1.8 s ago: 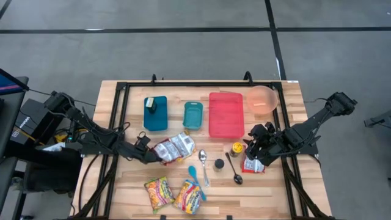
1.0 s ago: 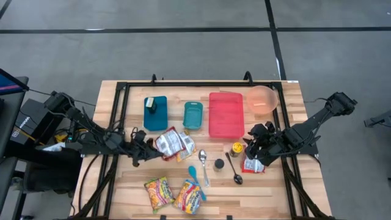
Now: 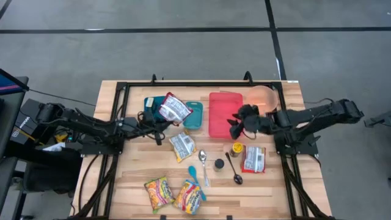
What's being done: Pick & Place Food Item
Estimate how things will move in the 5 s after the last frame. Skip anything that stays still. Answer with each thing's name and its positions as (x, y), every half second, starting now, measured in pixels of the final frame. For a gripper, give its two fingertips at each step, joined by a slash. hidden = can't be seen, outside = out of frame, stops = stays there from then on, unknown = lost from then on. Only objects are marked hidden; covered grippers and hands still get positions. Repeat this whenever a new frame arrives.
red ramen packet: (175, 109) (183, 115) (191, 122) (198, 126) (201, 129) (205, 132) (204, 133) (205, 134) (204, 134) (204, 131) (210, 119)
robot's left gripper: (173, 121)/(173, 121) (178, 127)/(178, 127) (185, 132)/(185, 133) (194, 136)/(194, 136) (198, 139)/(198, 139) (197, 140)/(197, 140) (197, 140)/(197, 140) (197, 140)/(197, 140) (198, 139)/(198, 140) (192, 137)/(191, 144) (180, 132)/(180, 139)
robot's right gripper: (227, 119)/(232, 115) (221, 110)/(225, 105) (217, 115)/(217, 110) (217, 120)/(217, 115) (213, 122)/(212, 115) (209, 123)/(206, 118) (208, 124)/(207, 120) (207, 124)/(207, 122) (207, 123)/(207, 123) (208, 120)/(208, 120) (209, 114)/(209, 114)

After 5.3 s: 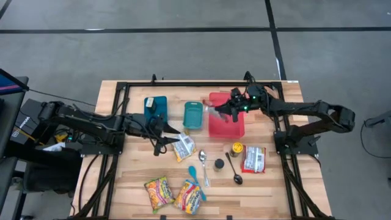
red ramen packet: (216, 112) (228, 101) (229, 101) (235, 99) (233, 99) (229, 102) (225, 104) (225, 108) stops
robot's left gripper: (180, 134)/(180, 140) (181, 134)/(181, 140) (181, 134)/(181, 140) (181, 134)/(181, 140) (181, 134)/(181, 140) (181, 134)/(181, 140) (181, 134)/(181, 140) (181, 134)/(181, 140) (179, 136)/(179, 141) (172, 146)/(173, 150) (159, 162)/(160, 166)
robot's right gripper: (215, 108)/(215, 108) (229, 98)/(229, 98) (231, 97)/(231, 97) (238, 92)/(238, 92) (228, 99)/(228, 99) (221, 106)/(221, 106) (221, 106)/(223, 103) (219, 107)/(223, 103) (225, 116)/(226, 112) (232, 127)/(233, 123) (231, 126)/(233, 121)

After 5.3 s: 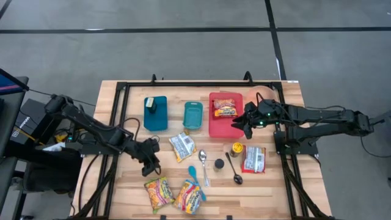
robot's left gripper: (159, 162)/(160, 167) (162, 170)/(162, 175) (162, 173)/(163, 177) (163, 175)/(164, 179) (162, 175)/(163, 179) (163, 175)/(163, 179) (162, 175)/(163, 179) (162, 178)/(163, 182) (162, 182)/(163, 186) (165, 183)/(165, 184) (165, 183)/(165, 183)

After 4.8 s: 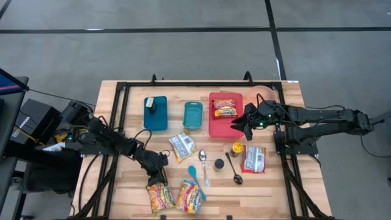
pink and green ramen packet: (161, 197) (162, 196) (173, 177) (177, 158) (181, 146) (185, 145) (187, 147) (191, 149) stops
robot's left gripper: (165, 183)/(165, 183) (166, 183)/(166, 183) (168, 176)/(168, 176) (170, 152)/(170, 152) (177, 141)/(177, 141) (181, 143)/(181, 143) (184, 145)/(184, 145) (188, 144)/(188, 144) stops
robot's right gripper: (231, 127)/(232, 122) (231, 126)/(232, 122) (230, 126)/(231, 122) (229, 121)/(230, 117) (222, 121)/(223, 116) (214, 130)/(214, 125) (209, 138)/(208, 132) (211, 147)/(207, 137) (210, 143)/(206, 132) (204, 147)/(200, 137) (203, 148)/(200, 140)

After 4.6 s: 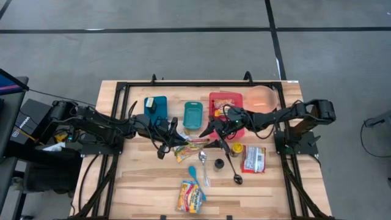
pink and green ramen packet: (192, 147) (192, 147) (191, 149) (191, 148) (192, 148) (192, 147) (195, 138) (210, 126) (224, 114) stops
robot's left gripper: (189, 144)/(189, 144) (189, 144)/(189, 144) (189, 143)/(189, 143) (189, 143)/(189, 144) (191, 135)/(189, 143) (188, 125)/(186, 132) (183, 129)/(182, 136) (183, 135)/(181, 142) stops
robot's right gripper: (203, 147)/(199, 138) (203, 147)/(200, 140) (202, 144)/(201, 141) (202, 144)/(201, 142) (202, 143)/(201, 142) (202, 143)/(202, 143) (204, 133)/(204, 133) (218, 113)/(218, 112) (236, 109)/(236, 109) (234, 115)/(235, 115) (232, 111)/(232, 109)

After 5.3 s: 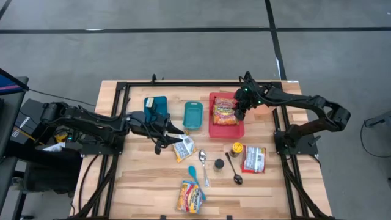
robot's left gripper: (184, 134)/(183, 141) (185, 135)/(183, 141) (181, 146)/(180, 153) (176, 147)/(177, 155) (176, 154)/(176, 161) (178, 156)/(177, 163) (178, 155)/(176, 161) (179, 156)/(177, 162) (181, 151)/(180, 156) (183, 150)/(183, 154) (184, 152)/(183, 154)
robot's right gripper: (232, 109)/(234, 106) (238, 102)/(242, 96) (239, 99)/(243, 94) (235, 102)/(238, 97) (234, 105)/(237, 99) stops

